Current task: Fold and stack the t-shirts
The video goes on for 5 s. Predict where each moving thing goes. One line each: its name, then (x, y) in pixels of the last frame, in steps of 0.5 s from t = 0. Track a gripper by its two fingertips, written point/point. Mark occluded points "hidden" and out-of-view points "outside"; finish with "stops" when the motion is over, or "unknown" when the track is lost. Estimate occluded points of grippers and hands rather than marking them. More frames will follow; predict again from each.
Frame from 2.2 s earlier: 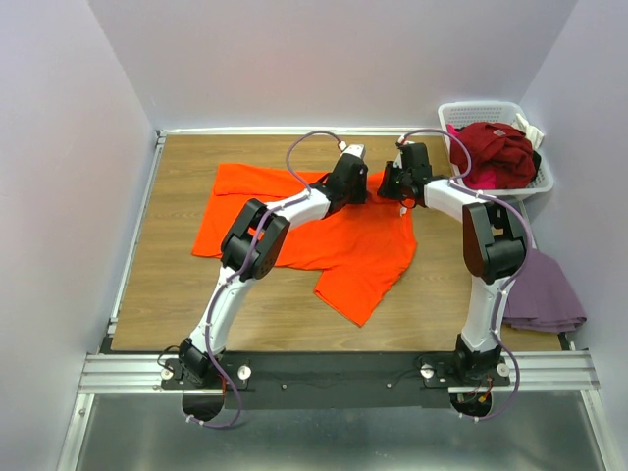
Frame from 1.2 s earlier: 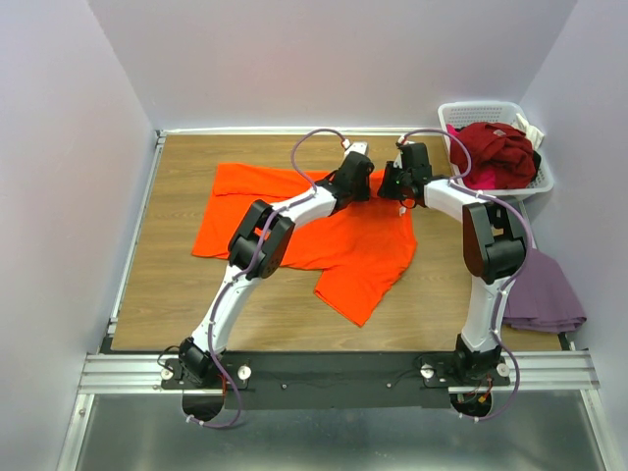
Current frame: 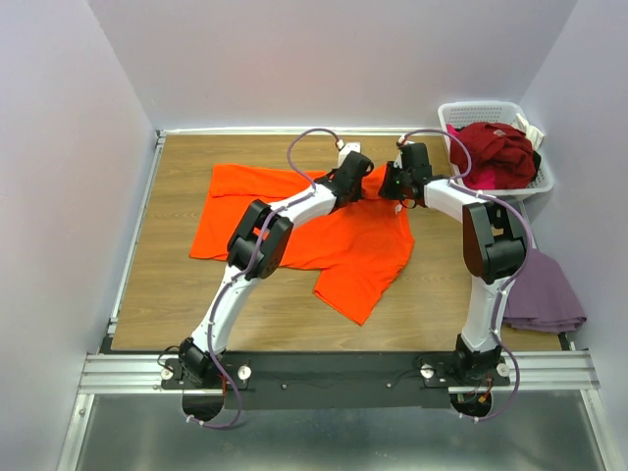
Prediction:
orange t-shirt: (310, 230) (310, 230) (310, 230) (310, 230) (310, 230) (310, 230) (310, 230) (310, 230) (313, 227) (319, 220) (323, 215)
robot's left gripper: (351, 193)/(351, 193) (351, 196)/(351, 196) (352, 198)/(352, 198) (344, 214)/(344, 214) (342, 217)/(342, 217) (332, 210)/(343, 211) (298, 190)/(310, 190) (259, 188)/(270, 186) (237, 191)/(245, 187) (240, 186)/(248, 182) (236, 174)/(244, 170)
robot's right gripper: (379, 193)/(382, 194) (387, 192)/(391, 193) (391, 195)/(394, 196) (392, 195)/(395, 195) (388, 196)/(392, 197) (387, 205)/(391, 205) (389, 210)/(392, 211) (384, 199)/(389, 200) (386, 198)/(391, 199) (398, 182)/(403, 184) (402, 177)/(409, 178)

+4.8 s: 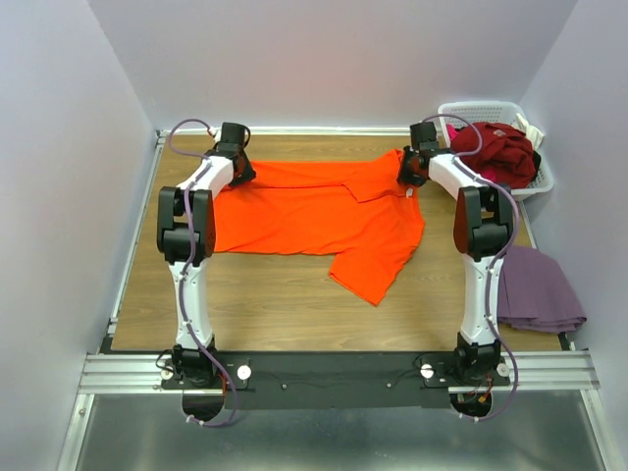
orange t-shirt: (323, 215) (323, 215) (323, 215) (323, 215) (325, 219) (327, 225) stops
robot's left gripper: (240, 182)/(248, 178) (241, 186)/(249, 182) (242, 237)/(251, 233) (237, 237)/(245, 233) (230, 246)/(238, 240) (221, 248)/(230, 242) (208, 255)/(218, 247) (203, 266)/(212, 258) (207, 261)/(216, 254) (212, 253)/(212, 253) (206, 237)/(206, 237)
robot's right gripper: (400, 181)/(405, 183) (397, 188)/(405, 190) (365, 257)/(373, 257) (369, 266)/(376, 267) (376, 277)/(383, 279) (380, 282)/(387, 284) (380, 283)/(388, 284) (380, 283)/(388, 285) (380, 283)/(388, 285) (380, 283)/(388, 285) (390, 289)/(399, 291)

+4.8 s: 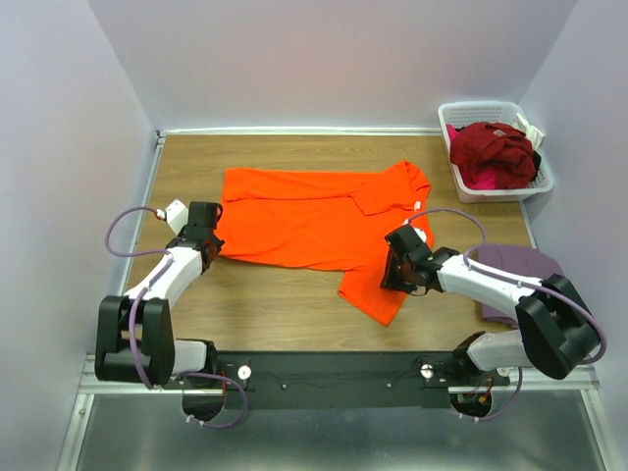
orange t-shirt: (331, 228) (331, 227) (332, 227) (332, 228) (332, 229) (330, 224) (328, 219) (326, 214) stops
robot's left gripper: (208, 248)/(208, 248) (207, 238)/(207, 238) (208, 239)/(208, 239) (207, 240)/(207, 240) (206, 249)/(206, 249) (207, 253)/(207, 253) (207, 230)/(207, 230) (210, 214)/(210, 214) (215, 210)/(215, 210) (220, 204)/(220, 204) (221, 200)/(223, 199)
robot's right gripper: (382, 285)/(390, 286) (392, 300)/(401, 302) (384, 315)/(395, 317) (391, 318)/(391, 318) (409, 308)/(409, 308) (419, 278)/(419, 278) (417, 247)/(417, 247) (419, 226)/(419, 226) (421, 218)/(421, 218) (420, 212)/(420, 212) (419, 209)/(419, 209)

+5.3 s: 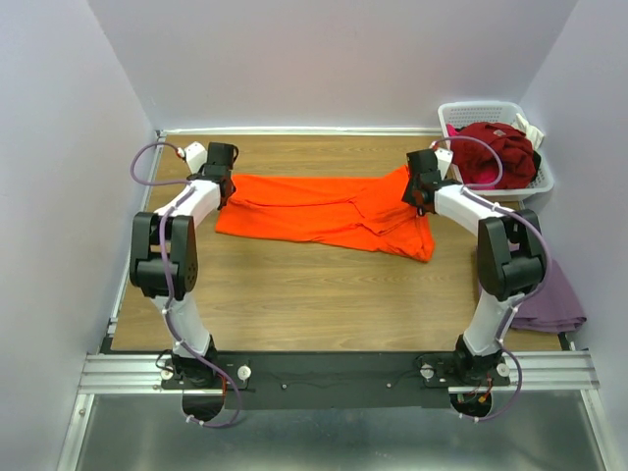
robot's left gripper: (211, 199)/(221, 192) (232, 199)/(243, 193) (242, 207)/(253, 202) stops
robot's right gripper: (412, 198)/(424, 202) (397, 214)/(410, 218) (381, 231)/(392, 234) (378, 229)/(381, 230) (375, 214)/(375, 214) (371, 221)/(380, 223) (373, 228)/(381, 230) (375, 232)/(375, 232) (367, 205)/(367, 205) (358, 196)/(368, 197) (375, 202)/(389, 203)

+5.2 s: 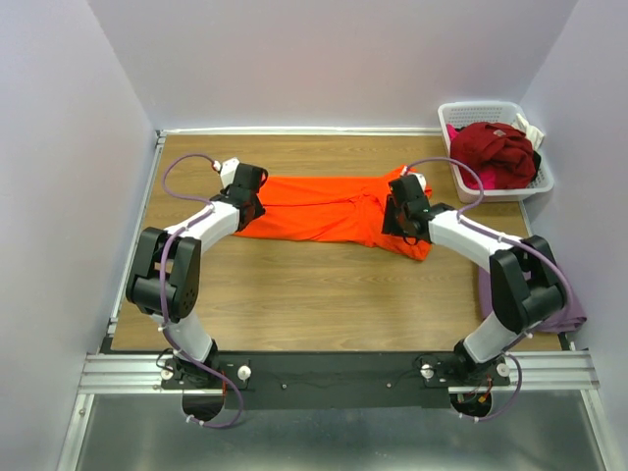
robot's left gripper: (245, 215)/(254, 210) (239, 229)/(247, 224) (235, 235)/(242, 231) (238, 224)/(246, 220) (238, 225)/(246, 222) (238, 228)/(246, 224) (238, 229)/(246, 225) (239, 227)/(247, 223) (240, 225)/(248, 222) (247, 196)/(255, 193) (250, 202)/(258, 199)
robot's right gripper: (385, 228)/(399, 230) (393, 249)/(405, 251) (400, 256)/(412, 258) (398, 234)/(411, 237) (390, 233)/(402, 235) (391, 231)/(400, 232) (396, 227)/(396, 227) (397, 206)/(397, 206) (399, 201)/(412, 204) (396, 195)/(411, 199) (388, 216)/(402, 220)

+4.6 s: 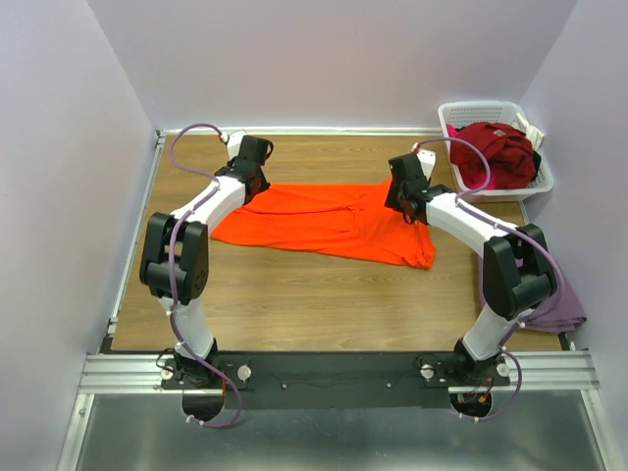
orange t-shirt: (328, 219) (328, 219) (326, 216) (322, 202) (320, 195) (320, 194) (320, 193) (328, 213) (338, 235) (344, 245) (344, 245)
robot's left gripper: (250, 188)/(258, 185) (247, 204)/(254, 201) (240, 210)/(247, 207) (233, 219)/(241, 216) (228, 205)/(236, 202) (223, 203)/(232, 199) (189, 211)/(196, 205) (188, 212)/(194, 207) (201, 203)/(206, 199) (290, 176)/(297, 175) (353, 180)/(360, 180)
robot's right gripper: (393, 201)/(407, 205) (387, 220)/(401, 223) (382, 215)/(395, 218) (374, 189)/(387, 191) (370, 171)/(384, 171) (265, 212)/(280, 205) (250, 233)/(263, 225) (262, 256)/(274, 249) (317, 305)/(329, 297) (347, 288)/(363, 283) (378, 239)/(398, 242)

